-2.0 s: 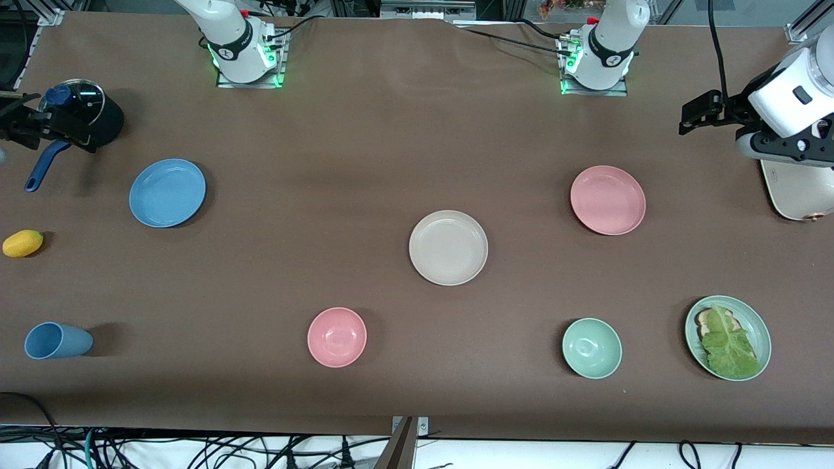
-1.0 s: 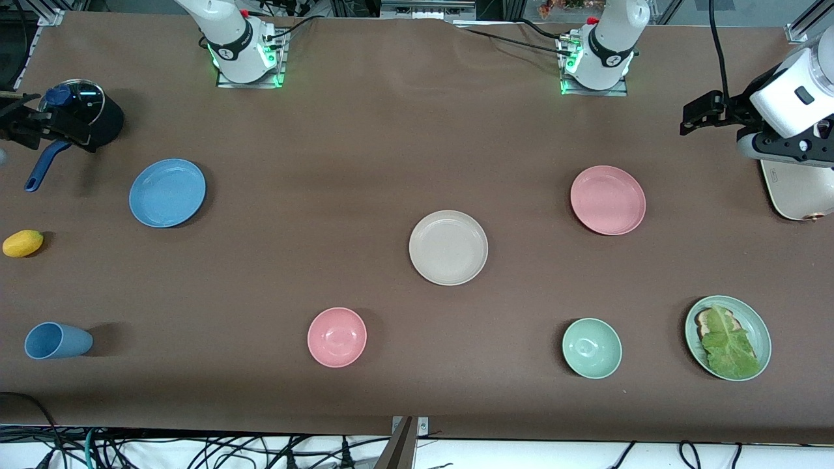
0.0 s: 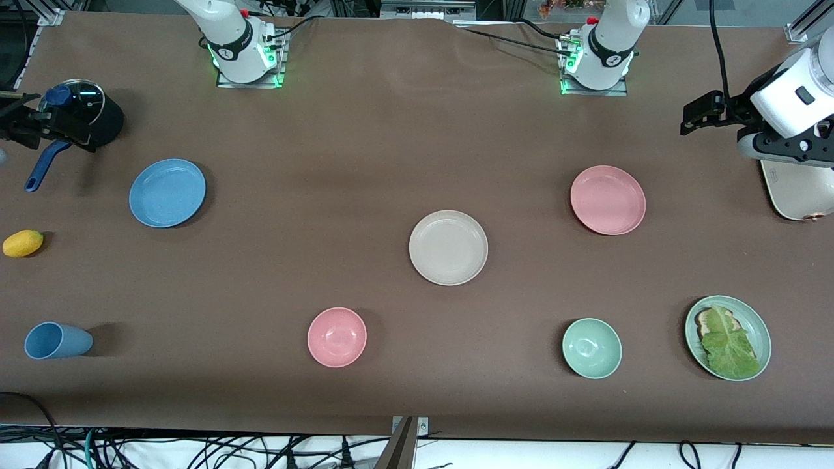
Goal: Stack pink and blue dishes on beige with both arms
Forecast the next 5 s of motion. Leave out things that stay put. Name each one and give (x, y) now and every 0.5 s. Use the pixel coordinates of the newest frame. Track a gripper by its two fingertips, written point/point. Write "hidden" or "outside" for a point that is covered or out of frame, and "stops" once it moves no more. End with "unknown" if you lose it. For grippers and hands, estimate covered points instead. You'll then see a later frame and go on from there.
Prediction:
robot's left gripper: (683, 130)/(735, 137) (681, 132)/(733, 139) (657, 180)/(703, 187) (623, 210)/(664, 218) (633, 214)/(671, 219) (639, 197)/(671, 206) (631, 192)/(660, 204) (635, 195)/(663, 209) (628, 199)/(653, 213) (626, 201)/(648, 212) (633, 206)/(639, 208)

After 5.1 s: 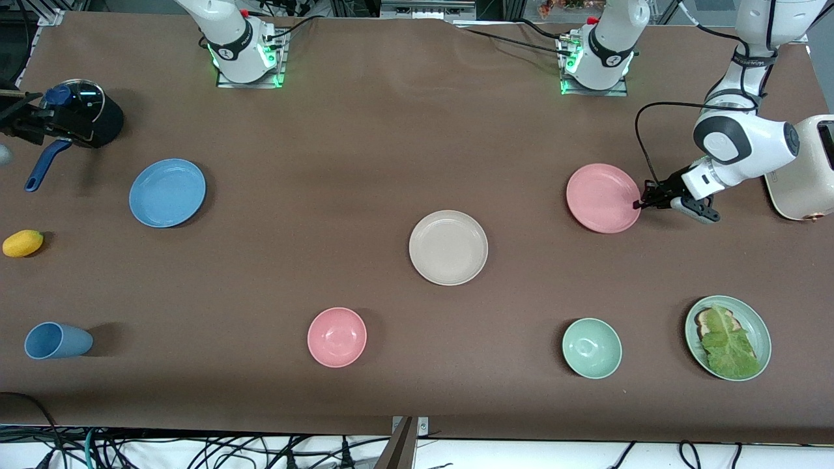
pink plate: (603, 198) (605, 198) (610, 207) (585, 219) (533, 224) (487, 230) (464, 238) (455, 243) (451, 247) stops
robot's left gripper: (635, 207)/(637, 208) (636, 209)/(638, 210) (648, 219)/(649, 219) (623, 229)/(624, 229) (569, 226)/(571, 226) (526, 229)/(527, 229) (494, 234)/(496, 234) (489, 239)/(490, 238) (486, 242)/(488, 242) (482, 245)/(490, 244) (476, 247)/(498, 245)

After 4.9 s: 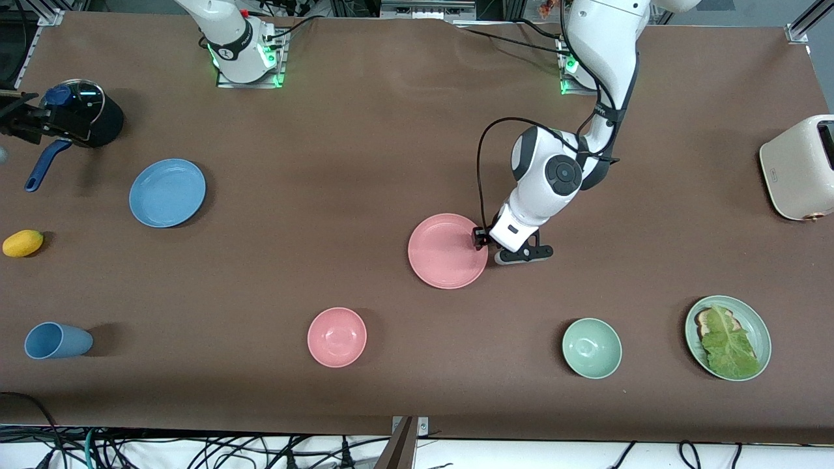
blue plate: (167, 193) (167, 193) (167, 193) (167, 193) (167, 193) (167, 193) (167, 193) (167, 193) (167, 196) (170, 201) (223, 218)
robot's left gripper: (477, 246)/(495, 245) (498, 245)/(527, 244) (535, 247)/(574, 247) (599, 257)/(638, 263) (654, 262)/(692, 264) (670, 243)/(708, 247) (684, 203)/(728, 206) (702, 156)/(749, 159) (694, 130)/(740, 134) (706, 117)/(755, 121) (702, 113)/(751, 117)
robot's right gripper: (41, 140)/(93, 143) (41, 146)/(90, 152) (52, 180)/(93, 189) (85, 204)/(116, 211) (102, 209)/(129, 211) (113, 209)/(136, 210) (122, 207)/(139, 206) (128, 207)/(139, 205) (135, 203)/(140, 202) (137, 202)/(139, 202) (140, 213)/(141, 213)

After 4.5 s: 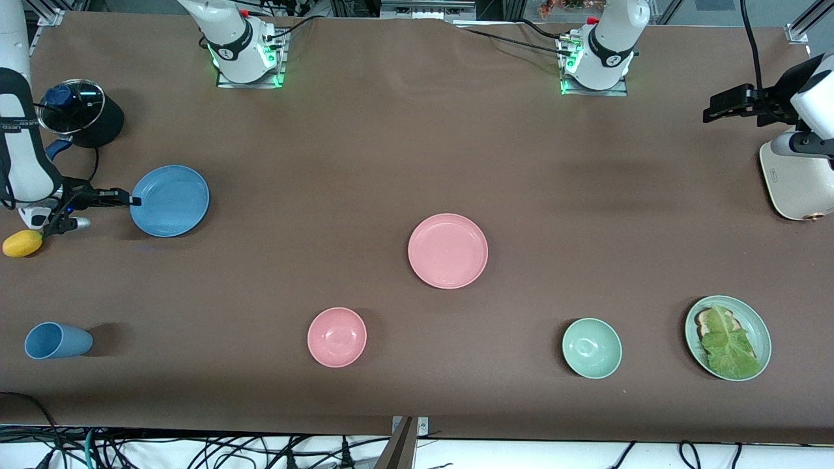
blue plate: (169, 201) (222, 218) (275, 235) (328, 252) (409, 241) (441, 238) (443, 244) stops
robot's right gripper: (137, 202)/(139, 201) (140, 213)/(141, 212) (192, 232)/(193, 232) (287, 240)/(289, 240) (380, 231)/(382, 232) (407, 227)/(409, 228) (404, 232)/(407, 232) (379, 236)/(402, 240) (289, 225)/(328, 228) (140, 183)/(186, 182) (86, 161)/(140, 160)

